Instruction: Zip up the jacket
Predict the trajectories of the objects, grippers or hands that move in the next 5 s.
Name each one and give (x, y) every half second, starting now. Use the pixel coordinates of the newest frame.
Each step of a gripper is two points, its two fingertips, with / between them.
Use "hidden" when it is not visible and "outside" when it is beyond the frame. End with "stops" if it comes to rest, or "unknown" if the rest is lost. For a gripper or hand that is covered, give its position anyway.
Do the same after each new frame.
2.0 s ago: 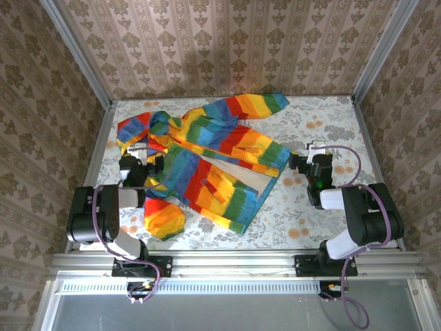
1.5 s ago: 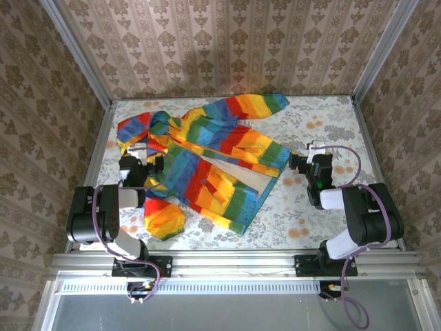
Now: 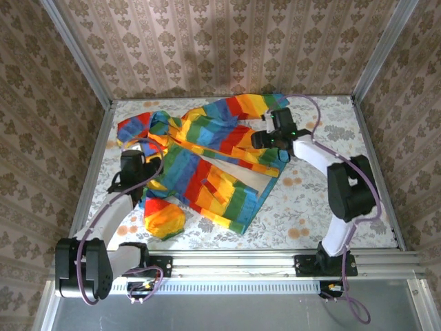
rainbow striped jacket: (204, 163) (204, 163) (212, 160) (223, 156) stops
robot's left gripper: (141, 167)/(156, 162) (166, 190)/(177, 184) (170, 162)/(179, 158) (188, 136)/(197, 135) (180, 145)/(191, 144) (220, 177)/(228, 179) (224, 196)/(235, 196) (232, 191)/(233, 191) (227, 184)/(227, 184) (232, 179)/(232, 179) (232, 179)/(234, 180)
robot's right gripper: (255, 139)/(271, 136) (246, 159)/(254, 157) (254, 177)/(257, 176) (236, 192)/(240, 192) (251, 175)/(256, 175) (256, 189)/(259, 189) (256, 188)/(258, 189) (259, 191)/(262, 191) (253, 184)/(260, 183) (241, 185)/(248, 185) (236, 189)/(237, 189)

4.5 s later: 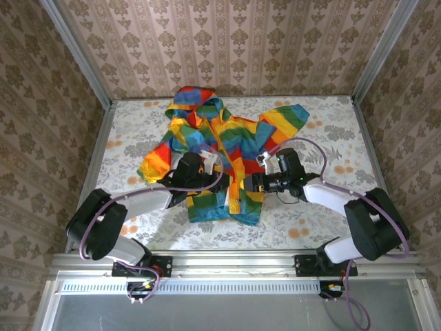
robot's left gripper: (232, 179)/(232, 179) (232, 179)/(233, 180) (218, 170)/(225, 173) (230, 184)/(235, 188) (232, 180)/(236, 187) (235, 181)/(238, 188) (236, 185)/(237, 186) (239, 195)/(240, 195) (234, 181)/(236, 189) (236, 184)/(238, 190) (228, 187)/(230, 195)
robot's right gripper: (241, 185)/(248, 185) (236, 189)/(237, 189) (239, 173)/(239, 173) (238, 167)/(238, 166) (237, 168)/(237, 168) (235, 171)/(235, 170) stops

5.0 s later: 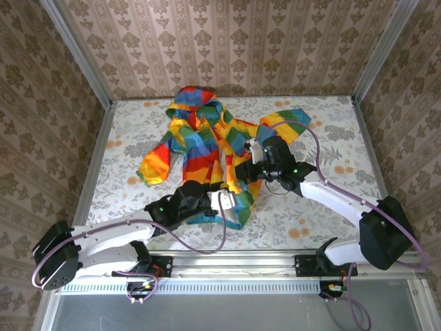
robot's left gripper: (228, 187)/(230, 195) (235, 182)/(238, 192) (236, 180)/(238, 190) (241, 191)/(242, 200) (217, 178)/(223, 185) (219, 174)/(226, 174) (231, 174)/(236, 172) (230, 177)/(235, 174) (216, 178)/(223, 177) (225, 177)/(229, 178) (226, 179)/(230, 180)
robot's right gripper: (233, 171)/(233, 171) (232, 170)/(233, 170) (232, 169)/(232, 169) (233, 170)/(233, 170) (233, 165)/(233, 165) (237, 161)/(237, 161) (236, 162)/(236, 162) (235, 162)/(236, 162) (235, 164)/(236, 164) stops

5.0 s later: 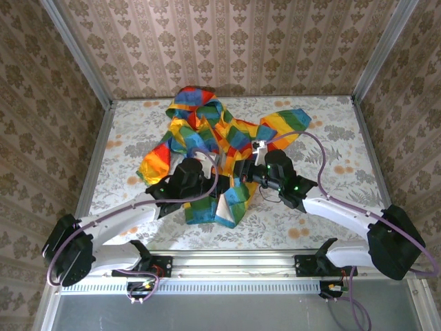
robot's left gripper: (226, 179)/(230, 180) (227, 178)/(231, 179) (227, 181)/(229, 182) (227, 182)/(228, 182) (227, 189)/(227, 189) (212, 190)/(216, 192) (174, 204)/(182, 203) (177, 216)/(184, 213) (205, 203)/(213, 204) (210, 209)/(217, 210) (211, 207)/(211, 207)
robot's right gripper: (232, 164)/(233, 164) (230, 164)/(231, 164) (230, 164)/(231, 164) (230, 162)/(230, 162) (232, 162)/(232, 162) (234, 166)/(234, 166) (233, 183)/(233, 183) (233, 188)/(233, 188) (236, 189)/(236, 189) (237, 190)/(237, 190) (237, 191)/(242, 191)

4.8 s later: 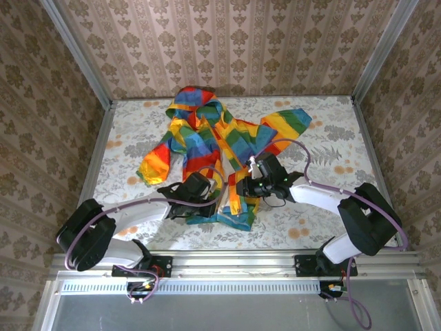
robot's left gripper: (213, 209)/(213, 209) (209, 207)/(209, 207) (210, 206)/(210, 206) (211, 202)/(211, 202) (213, 198)/(213, 198) (214, 194)/(214, 194) (215, 182)/(215, 182) (220, 172)/(220, 172) (223, 177)/(223, 177) (222, 181)/(222, 181) (221, 180)/(221, 180)
robot's right gripper: (236, 190)/(239, 190) (242, 197)/(248, 197) (241, 206)/(246, 206) (239, 203)/(241, 203) (235, 207)/(238, 206) (232, 204)/(232, 204) (233, 187)/(233, 187) (238, 179)/(238, 179) stops

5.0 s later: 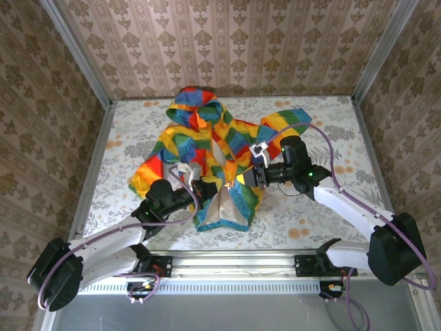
robot's left gripper: (221, 180)/(221, 181) (221, 180)/(221, 180) (221, 181)/(222, 181) (220, 185)/(221, 185) (222, 191)/(223, 191) (211, 186)/(217, 190) (219, 188)/(223, 188) (222, 191)/(222, 191) (221, 201)/(221, 201) (216, 210)/(216, 210) (215, 211)/(216, 211)
robot's right gripper: (238, 178)/(238, 177) (237, 178)/(237, 178) (237, 177)/(237, 177) (236, 178)/(236, 178) (236, 179)/(236, 179) (235, 181)/(235, 181) (234, 183)/(234, 183) (233, 184)/(233, 184) (230, 192)/(230, 192) (233, 191)/(240, 189) (234, 211)/(242, 206)

